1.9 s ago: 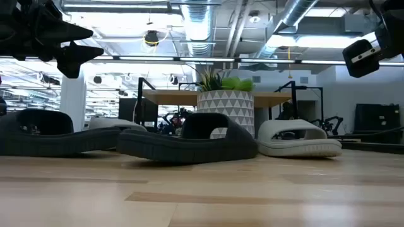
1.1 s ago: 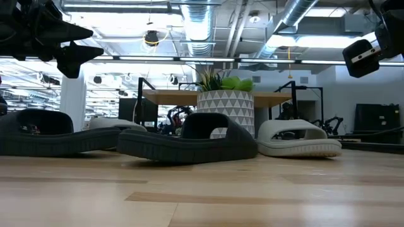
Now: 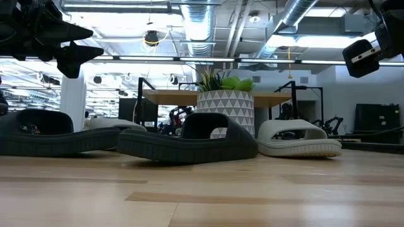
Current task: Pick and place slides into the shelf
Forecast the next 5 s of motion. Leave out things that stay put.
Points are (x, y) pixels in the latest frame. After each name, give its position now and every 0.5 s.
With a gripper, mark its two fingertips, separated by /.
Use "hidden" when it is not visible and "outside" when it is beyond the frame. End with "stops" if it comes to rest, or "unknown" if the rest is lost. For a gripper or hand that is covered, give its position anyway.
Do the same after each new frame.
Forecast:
robot's left gripper: (102, 52)/(93, 37) (102, 52)/(93, 37) (103, 52)/(93, 37) (103, 53)/(94, 37) (105, 60)/(105, 43) (105, 45)/(103, 25) (91, 26)/(94, 13) (94, 14)/(96, 6) (89, 42)/(87, 35) (97, 78)/(100, 74) (97, 108)/(99, 102)

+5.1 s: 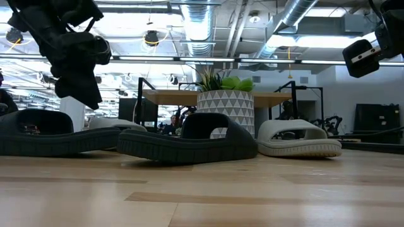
white slide sandal: (117, 133) (117, 133) (117, 133) (117, 133) (116, 132) (116, 132) (116, 131) (115, 124) (110, 97) (116, 59) (125, 33)
robot's left gripper: (98, 108)/(100, 103) (98, 110)/(98, 108) (101, 109)/(102, 109) (103, 112)/(105, 109) (105, 120)/(107, 115) (109, 131)/(111, 123) (110, 127)/(110, 127) (101, 122)/(101, 121) (102, 88)/(102, 88) (121, 42)/(121, 42) (140, 14)/(140, 14)

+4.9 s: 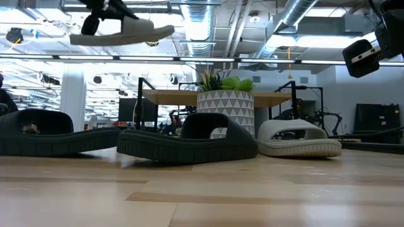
white slide sandal: (123, 33) (135, 33) (146, 25) hidden hidden (177, 1) (176, 16) (174, 34) (172, 48) (171, 55) (170, 63)
robot's left gripper: (138, 20)/(138, 20) (144, 8)/(144, 8) (160, 7)/(160, 7) outside outside outside (198, 9)/(198, 9) (186, 36)/(186, 36) (184, 46)/(184, 46) (189, 60)/(189, 60) (184, 64)/(184, 64)

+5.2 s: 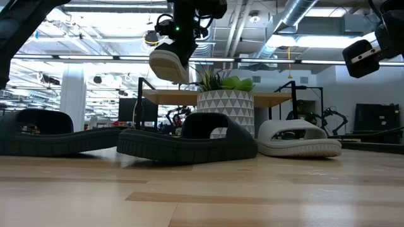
white slide sandal: (170, 66) (172, 73) (170, 76) (167, 78) (167, 78) (168, 78) stops
robot's left gripper: (183, 65)/(183, 65) (185, 73)/(185, 73) (183, 78)/(183, 78) (181, 81)/(181, 81) (180, 82)/(180, 82) (177, 84)/(181, 81) (176, 85)/(183, 82) (178, 85)/(186, 82) (179, 84)/(187, 81) (178, 73)/(186, 70) (177, 42)/(185, 38)

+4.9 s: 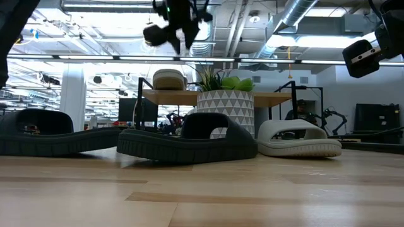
robot's left gripper: (178, 54)/(186, 50) outside outside outside outside outside outside outside outside stops
robot's right gripper: (388, 18)/(388, 18) (388, 18)/(388, 18) (388, 18)/(388, 18) (377, 21)/(377, 21) outside (329, 22)/(329, 22) (335, 3)/(335, 3) (337, 39)/(337, 39) (332, 95)/(332, 95) (324, 85)/(325, 85) (346, 107)/(345, 114)

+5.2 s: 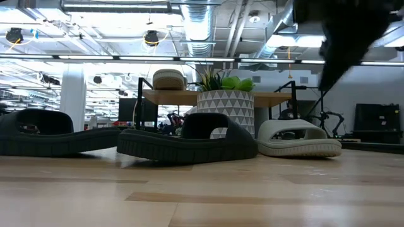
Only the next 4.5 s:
robot's right gripper: (323, 90)/(322, 93) (327, 106)/(326, 104) (319, 129)/(318, 121) (342, 126)/(331, 114) (324, 119)/(313, 107) (324, 124)/(314, 113) (322, 153)/(314, 142) (323, 168)/(315, 156) (312, 166)/(307, 155) (307, 167)/(307, 163)

